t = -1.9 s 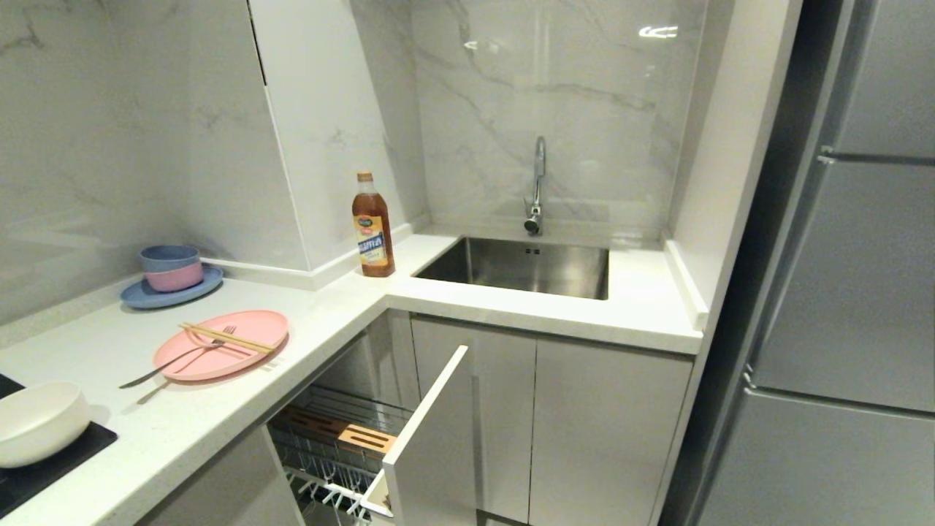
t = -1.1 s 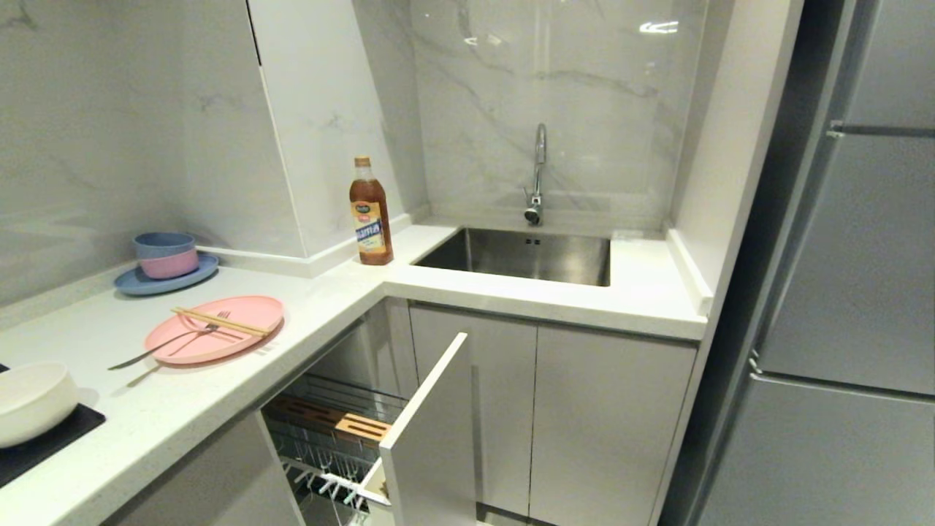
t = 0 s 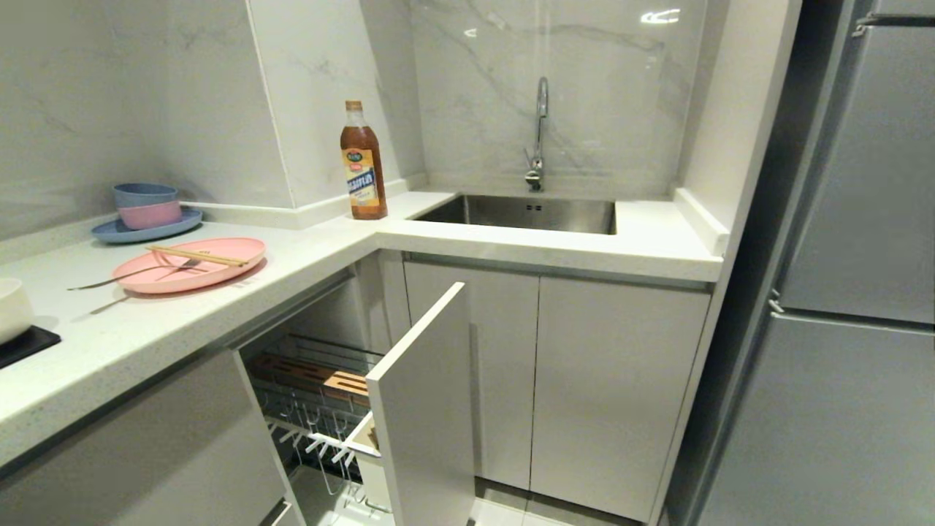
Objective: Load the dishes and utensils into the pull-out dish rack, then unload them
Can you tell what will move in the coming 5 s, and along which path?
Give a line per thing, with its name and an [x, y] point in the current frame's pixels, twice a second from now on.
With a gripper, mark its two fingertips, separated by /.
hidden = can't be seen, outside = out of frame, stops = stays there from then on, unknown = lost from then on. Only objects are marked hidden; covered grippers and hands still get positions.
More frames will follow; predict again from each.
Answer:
robot's left gripper: outside outside outside outside [64, 192]/[66, 192] [280, 224]/[282, 224] [335, 285]/[336, 285] [360, 324]/[361, 324] [383, 334]/[384, 334] [402, 341]/[403, 340] [423, 344]/[424, 344]

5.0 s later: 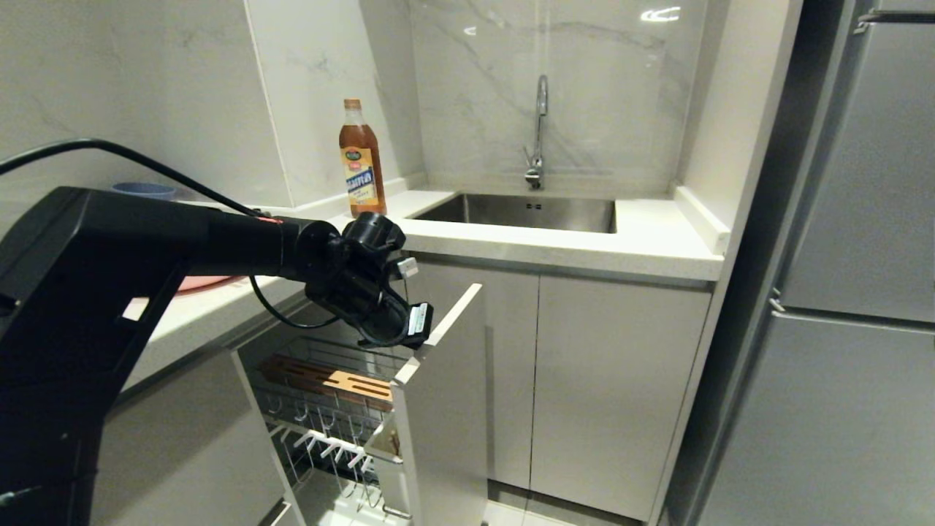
pull-out dish rack drawer: [384, 427] [395, 429] [408, 432] [414, 434] stops
robot's left gripper: [423, 344]/[424, 344] [449, 347]/[450, 347] [470, 350]/[471, 350] [489, 356]/[490, 356] [493, 357]/[495, 357] [454, 336]/[455, 336] [362, 288]/[363, 288] [265, 253]/[266, 253] [115, 209]/[118, 209] outside outside

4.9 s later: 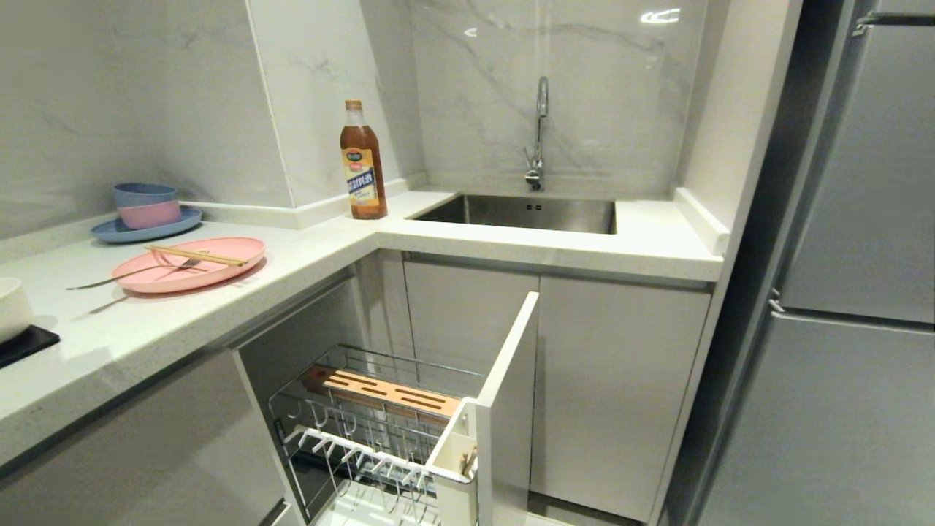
robot's left gripper: outside outside outside outside outside outside outside/[16, 268] outside/[43, 276] outside/[23, 283] outside outside

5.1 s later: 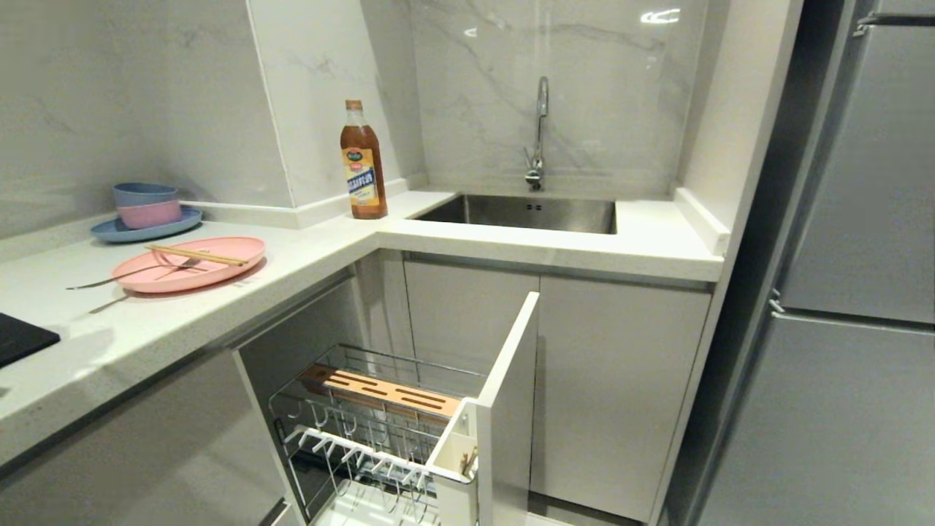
pull-out dish rack drawer: [418, 435] [418, 435] [418, 435] [418, 435] [418, 435] [418, 435] [418, 435] [416, 432] [411, 421] [407, 414] [404, 408]
white bowl: hidden [25, 216] [171, 184] [289, 195] [370, 229] [379, 275] [389, 292] [393, 299] [390, 304] [388, 296] [387, 283]
robot's left gripper: outside [28, 150]/[30, 149] [176, 112]/[177, 111] [310, 135]/[311, 134] [370, 189]/[370, 188] [384, 241]/[384, 241] [397, 259]/[397, 259] [399, 266]/[399, 266] [395, 272]/[396, 272] [390, 273]/[391, 272] [381, 253]/[381, 252]

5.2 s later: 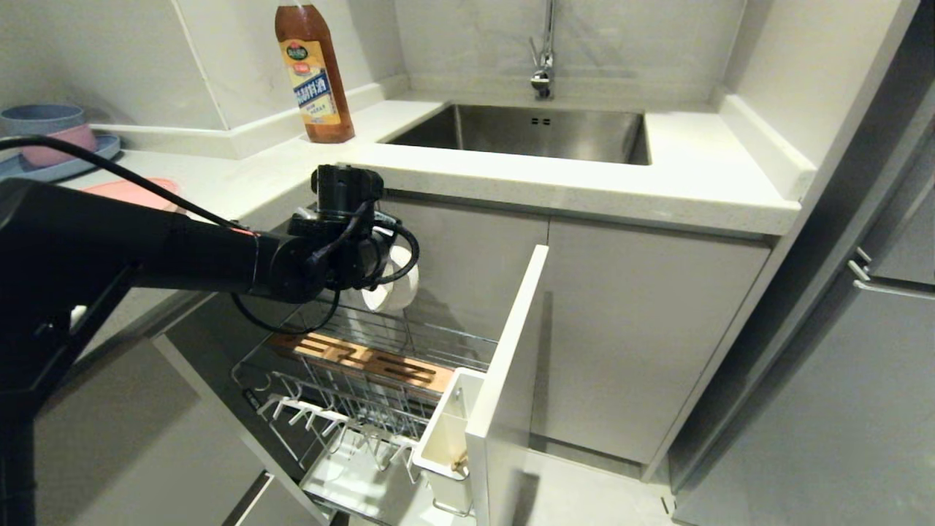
white bowl: [387, 278] [391, 284] [387, 292] [389, 292] [390, 297] [390, 308] [394, 314] [401, 317] [403, 321] stops
robot's left gripper: [380, 241]/[381, 241] [379, 244]/[379, 243] [371, 261]/[371, 260] [370, 256]/[370, 255] [370, 265]/[370, 264] [368, 278]/[368, 277] [375, 286]/[375, 286] [381, 289]/[381, 288] [381, 292]/[381, 291] stops

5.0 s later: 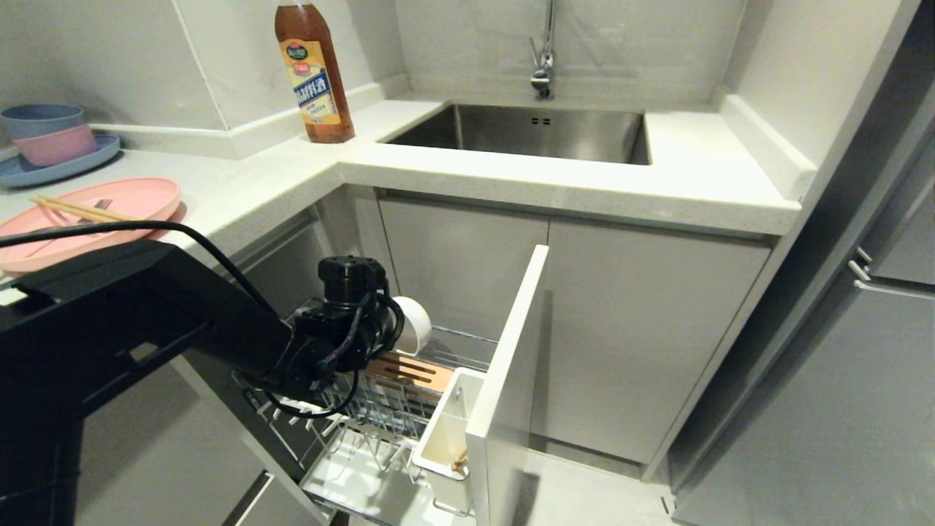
robot's left gripper: [382, 299]/[382, 298] [381, 299]/[381, 298] [381, 311]/[379, 287] [379, 332]/[380, 284] [361, 327]/[367, 265] [343, 265]/[343, 262] [291, 207]/[292, 205] [184, 128]/[185, 127] [56, 61]/[58, 60] [38, 93]/[40, 91] [46, 166]/[48, 165]

